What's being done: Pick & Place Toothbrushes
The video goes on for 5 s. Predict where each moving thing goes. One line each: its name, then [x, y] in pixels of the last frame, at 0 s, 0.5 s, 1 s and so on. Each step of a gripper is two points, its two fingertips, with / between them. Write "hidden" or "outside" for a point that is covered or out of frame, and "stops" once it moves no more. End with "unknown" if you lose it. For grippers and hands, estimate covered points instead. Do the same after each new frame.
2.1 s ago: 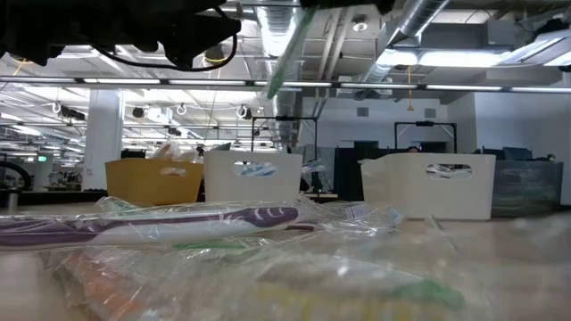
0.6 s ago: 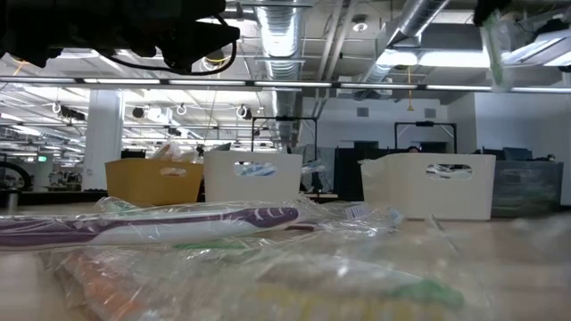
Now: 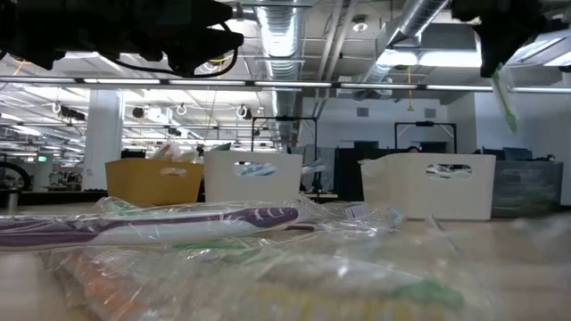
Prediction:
green wrapped toothbrush: [502, 92] [502, 115] [507, 134] [511, 154] hidden hidden hidden hidden hidden hidden hidden
robot's left gripper: [242, 36]/[230, 13] [242, 44]/[230, 22] [241, 48]/[229, 27] [241, 48]/[229, 26] [241, 48]/[229, 26] [241, 49]/[229, 27] [241, 49]/[229, 28] [241, 50]/[229, 29] [241, 50]/[229, 29] [241, 51]/[229, 30] [243, 53]/[232, 33]
robot's right gripper: [484, 77]/[485, 77] [480, 102]/[482, 102] [469, 127]/[470, 127] [493, 151]/[494, 150] [479, 156]/[482, 155] [477, 157]/[484, 155] [472, 157]/[481, 153] [480, 132]/[483, 129] outside outside outside

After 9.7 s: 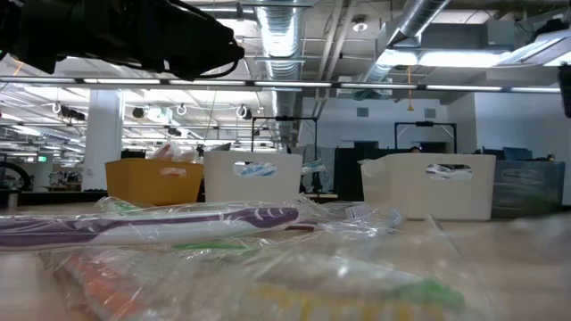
blue wrapped toothbrush: hidden [505, 46] [375, 32] [309, 29] [268, 29] [263, 33] [264, 40] [255, 45] [244, 50] [244, 89] [253, 126]
robot's left gripper: [243, 51]/[232, 36] [239, 30]/[215, 9] [234, 15]/outside [262, 15]/outside [283, 31]/outside [277, 19]/outside [267, 9]/[266, 7] [270, 24]/[269, 23] [253, 46]/[253, 46] [249, 94]/[250, 93] [258, 131]/[259, 130]
robot's right gripper: outside [478, 44]/[478, 44] outside outside outside outside outside outside outside outside outside/[385, 10]

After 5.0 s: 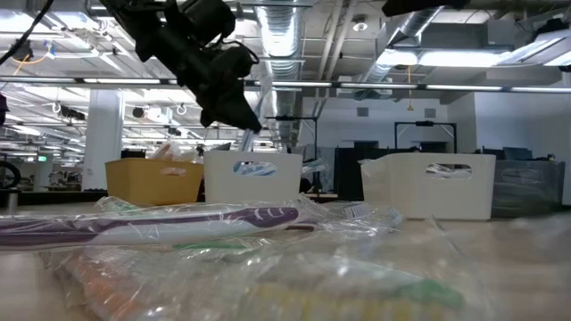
blue wrapped toothbrush: [253, 126] [253, 145] [257, 158] [260, 170] [260, 170] [260, 170] hidden hidden hidden hidden [260, 170]
robot's left gripper: [258, 131]/[259, 130] [255, 149]/[256, 148] [255, 158]/[257, 155] [258, 149]/[263, 144] [235, 124]/[222, 113] [261, 112]/[252, 98] [298, 181]/[293, 170] [315, 192]/[311, 182] [314, 194]/[314, 189] [301, 212]/[304, 210] [294, 232]/[296, 234]
robot's right gripper: outside/[385, 10] outside/[385, 12] outside/[385, 11] outside/[385, 11] outside outside/[389, 6] outside/[392, 3] outside stops

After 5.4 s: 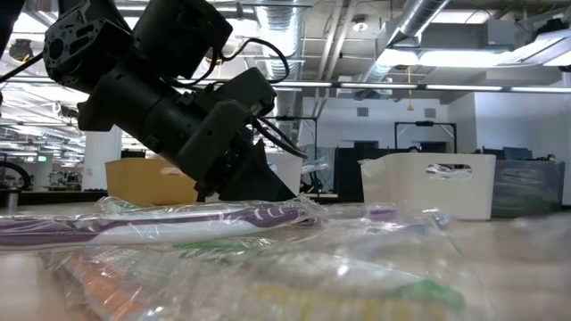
purple wrapped toothbrush: [302, 218] [283, 154] [267, 89] [233, 24] [206, 4] [205, 2] [219, 4] [220, 5] [222, 6] [239, 14] [282, 50]
robot's left gripper: [295, 233]/[295, 233] [290, 161]/[290, 161] [268, 80]/[268, 80] [253, 13]/[253, 13] outside outside outside outside outside outside outside
robot's right gripper: outside outside outside [340, 22]/[343, 44] outside/[317, 6] outside outside outside outside outside [300, 19]/[300, 20]

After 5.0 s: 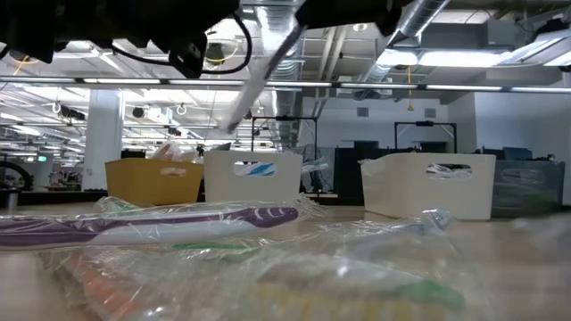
purple wrapped toothbrush: [282, 50] [378, 29] [430, 63] [411, 88] [414, 94] [429, 116] [433, 132] [431, 143] [429, 155] [431, 162] [433, 169]
robot's left gripper: outside [223, 47]/[206, 25] [220, 76]/[207, 61] [210, 101]/[198, 90] [205, 109]/[193, 98] stops
robot's right gripper: [300, 19]/[300, 20] outside [425, 37]/[425, 37] [404, 74]/[405, 74] [406, 75]/[406, 75] [424, 102]/[425, 102] [422, 126]/[422, 126] [418, 145]/[421, 145] [414, 145]/[420, 146] [408, 144]/[425, 147] [389, 116]/[401, 123]

